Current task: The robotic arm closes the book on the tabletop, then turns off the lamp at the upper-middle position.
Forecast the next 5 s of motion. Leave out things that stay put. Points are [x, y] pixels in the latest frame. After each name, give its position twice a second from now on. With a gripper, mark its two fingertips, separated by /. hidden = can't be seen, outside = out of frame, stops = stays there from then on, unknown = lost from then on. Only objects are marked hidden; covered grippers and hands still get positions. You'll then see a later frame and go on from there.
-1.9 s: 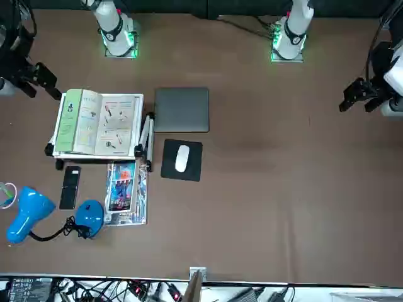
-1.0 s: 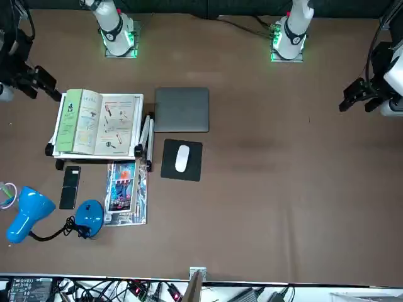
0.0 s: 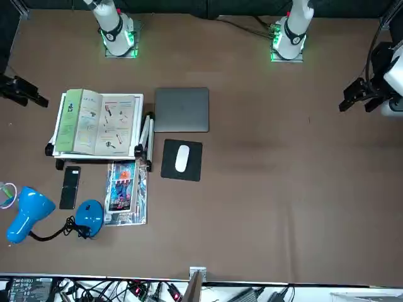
left gripper: [47, 106]/[26, 105] [42, 111]/[27, 114] [41, 116]/[31, 122] [45, 121]/[37, 127] [49, 125]/[43, 130] [54, 128]/[49, 133] [57, 130]/[53, 134] [60, 131]/[56, 135] [62, 133]/[59, 137] [64, 133]/[61, 137] [65, 133]/[62, 137]

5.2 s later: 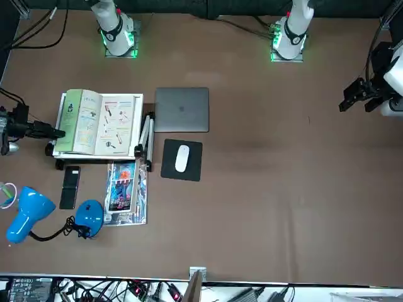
illustrated paperback with green flap: [95, 123] [95, 123] [96, 122] [98, 121] [100, 121] [102, 121] [104, 120] [108, 120] [112, 120] [114, 121] [114, 124]
left gripper: [65, 133]/[62, 137] [67, 131]/[64, 135] [71, 131]/[69, 135] [75, 131]/[73, 136] [79, 131]/[77, 136] [81, 130]/[80, 135] [85, 127]/[85, 131] [92, 124]/[91, 129] [99, 122]/[98, 126] [104, 120]/[104, 124] [108, 120]/[107, 123]

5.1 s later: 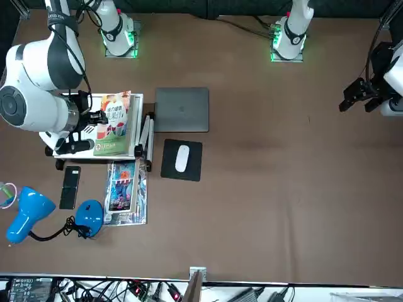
left gripper: [108, 120]/[107, 123] [106, 121]/[106, 125] [103, 127]/[102, 131] [105, 145]/[104, 148] [114, 155]/[112, 159] [117, 165]/[116, 169] [114, 171]/[113, 176] [111, 182]/[108, 187] [108, 188]/[104, 193] [104, 193]/[101, 198] [101, 198]/[98, 202]

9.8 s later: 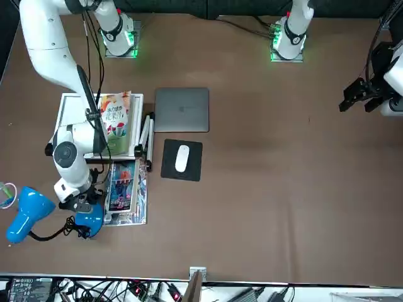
left gripper: [99, 200]/[95, 204] [100, 200]/[96, 204] [105, 199]/[101, 203] [112, 198]/[108, 202] [120, 197]/[115, 202] [124, 194]/[118, 200] [125, 187]/[117, 194] [115, 174]/[105, 182] [90, 159]/[73, 162] [72, 137]/[49, 140] [64, 116]/[38, 121]

